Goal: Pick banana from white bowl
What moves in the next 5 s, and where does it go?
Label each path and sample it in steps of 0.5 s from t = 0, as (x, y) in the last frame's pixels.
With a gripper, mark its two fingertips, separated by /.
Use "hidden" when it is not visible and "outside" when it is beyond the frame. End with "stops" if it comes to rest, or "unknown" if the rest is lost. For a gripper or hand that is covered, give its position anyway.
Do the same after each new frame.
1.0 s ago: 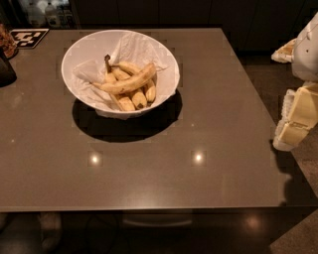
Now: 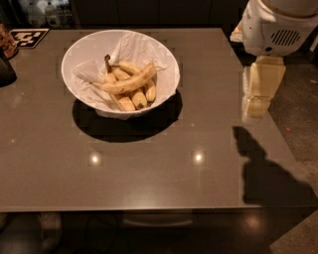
robot gripper with beige fingers: (250, 121)/(232, 38) (241, 115)/(224, 34) (219, 103)/(204, 30) (195, 87)/(179, 25) (183, 80)/(165, 22) (172, 75)/(152, 21) (159, 70)/(135, 20) (157, 78)/(132, 32) (153, 84)/(129, 45) (152, 86)/(129, 51) (151, 90)/(129, 57)

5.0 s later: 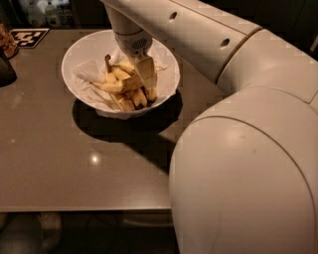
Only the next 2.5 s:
yellow banana with brown spots: (128, 84) (128, 83) (129, 82) (136, 78) (143, 74) (151, 72)
robot gripper with beige fingers: (151, 90)/(129, 57) (149, 91)/(132, 65) (147, 87)/(139, 74) (152, 84)/(145, 70) (157, 80)/(151, 65) (166, 81)/(161, 64)

